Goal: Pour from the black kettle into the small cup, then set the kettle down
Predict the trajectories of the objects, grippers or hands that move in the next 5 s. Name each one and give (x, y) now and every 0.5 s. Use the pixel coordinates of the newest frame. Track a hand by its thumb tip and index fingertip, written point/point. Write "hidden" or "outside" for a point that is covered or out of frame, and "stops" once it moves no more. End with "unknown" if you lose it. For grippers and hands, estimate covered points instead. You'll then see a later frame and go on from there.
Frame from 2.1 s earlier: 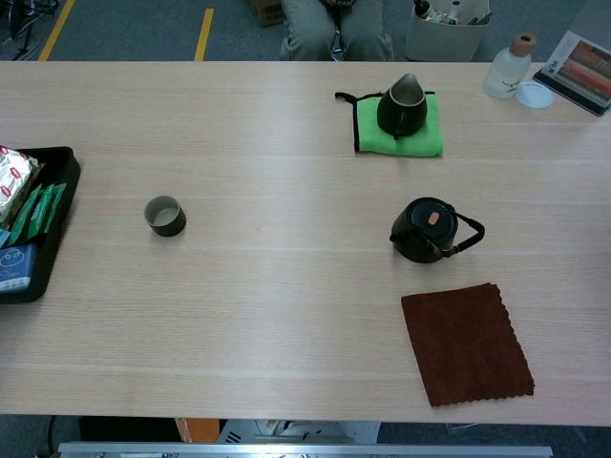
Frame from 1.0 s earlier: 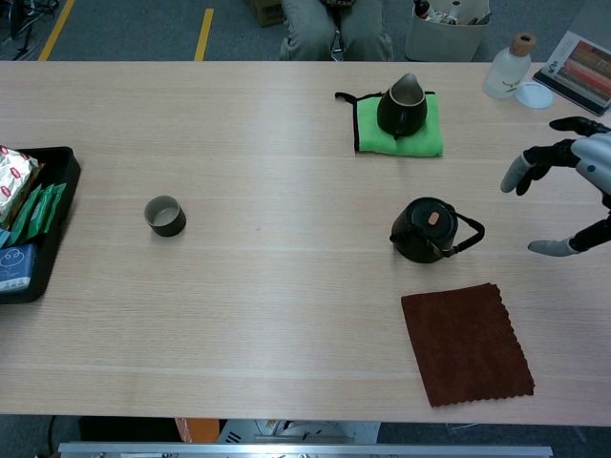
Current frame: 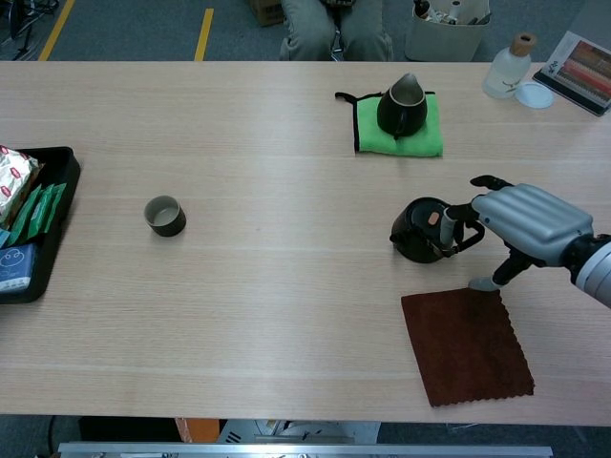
black kettle: (429, 230) (429, 230) (429, 230) (430, 232) (431, 239) (436, 241) (449, 248) (455, 221) (472, 211) (483, 203) (498, 187)
right robot hand: (470, 284)/(445, 243) (468, 290)/(444, 248) (466, 300)/(444, 253) (464, 302)/(454, 273) (456, 297)/(471, 275) (450, 284)/(478, 258) (450, 266)/(488, 237) (452, 235)/(507, 205) (458, 207)/(528, 185) (474, 174)/(541, 177) (491, 154)/(557, 162)

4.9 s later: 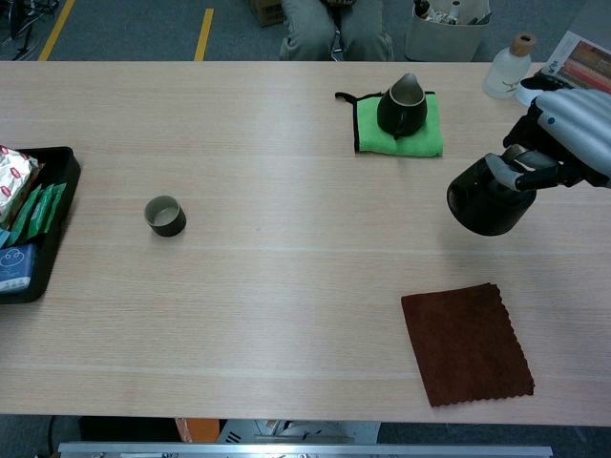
black kettle: (494, 191) (516, 172) (529, 164) (538, 159) (543, 160) (546, 163) (546, 164) (551, 161) (558, 161) (558, 162) (533, 167)
small dark cup: (165, 216) (165, 216) (165, 216) (165, 216) (165, 216) (165, 216) (183, 217) (239, 225) (271, 241) stops
left robot hand: outside (0, 234)/(28, 168) (95, 227)/(126, 172) (146, 231)/(177, 182) (157, 234)/(184, 190) (157, 233)/(177, 197) (174, 234)/(194, 200) (229, 243)/(251, 207) (262, 259)/(284, 224) (259, 258)/(288, 213) (216, 220)/(245, 169)
right robot hand: (487, 157)/(554, 165) (505, 142)/(572, 149) (514, 137)/(582, 145) (522, 135)/(592, 141) (527, 136)/(598, 142) (529, 138)/(601, 145) (530, 139)/(601, 147) (535, 135)/(606, 143) (544, 135)/(609, 143) (544, 135)/(609, 144) (517, 142)/(587, 150)

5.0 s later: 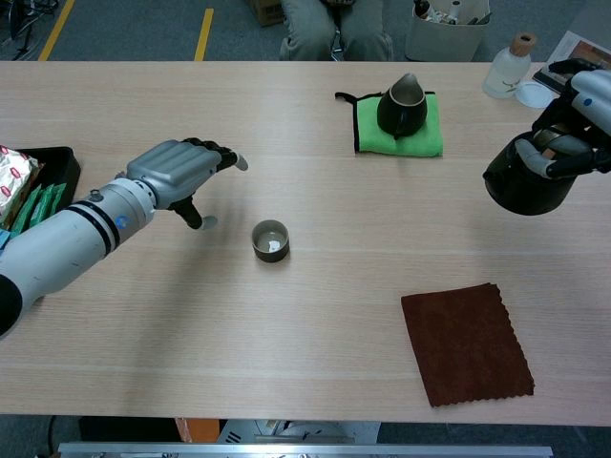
black kettle: (533, 167) (469, 173) (411, 181) (355, 185) (324, 188) (307, 191) (300, 192) (300, 186) (301, 181) (298, 179) (292, 179)
left robot hand: (216, 220)/(245, 169) (132, 185)/(158, 121) (84, 189)/(109, 120) (63, 195)/(89, 122) (61, 195)/(86, 121) (54, 193)/(78, 118) (47, 193)/(70, 118) stops
right robot hand: (517, 142)/(587, 150) (449, 149)/(510, 156) (386, 159)/(438, 164) (324, 166)/(370, 170) (287, 175)/(329, 176) (265, 187)/(303, 185) (260, 196)/(291, 191) (264, 195)/(292, 188) (266, 191)/(293, 184) (264, 190)/(290, 183) (258, 191)/(284, 184)

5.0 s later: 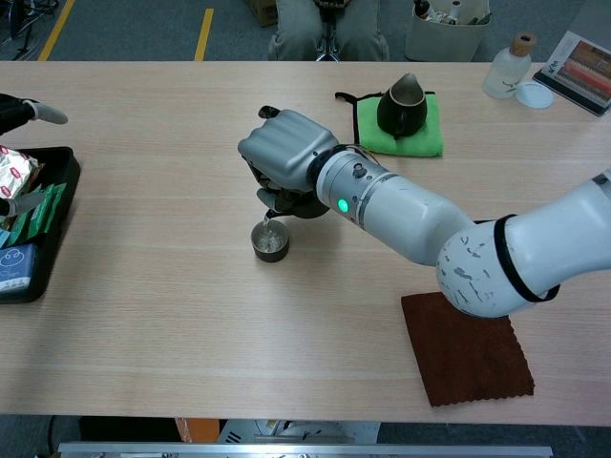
black kettle: (292, 179) (296, 188) (311, 192) (351, 176) (390, 182) (402, 199) (407, 208) (414, 212) (415, 215) stops
right robot hand: (258, 191)/(284, 184) (261, 198)/(288, 193) (271, 191)/(305, 189) (317, 160)/(356, 162) (361, 159)/(402, 163) (376, 179)/(415, 183) (382, 190)/(421, 193) (390, 197)/(428, 198) (393, 203)/(431, 203) (392, 214)/(432, 204) (392, 228)/(430, 206)

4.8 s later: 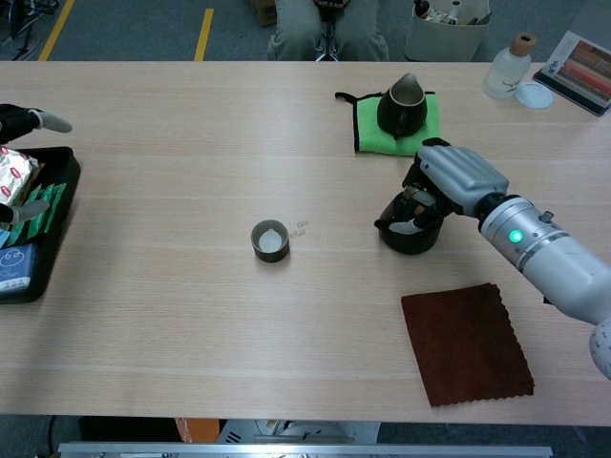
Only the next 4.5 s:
left robot hand: (49, 203)/(71, 130) (50, 206)/(73, 132) (49, 207)/(71, 133) (48, 207)/(70, 134) (48, 207)/(70, 134) (47, 206)/(69, 133) (43, 202)/(65, 127) (37, 193)/(56, 114) (14, 190)/(24, 103) outside
right robot hand: (390, 226)/(433, 202) (393, 231)/(426, 212) (393, 230)/(426, 211) (394, 228)/(427, 209) (399, 226)/(431, 206) (403, 224)/(421, 201) (408, 219)/(400, 162) (448, 202)/(424, 111) (546, 181)/(534, 67) outside

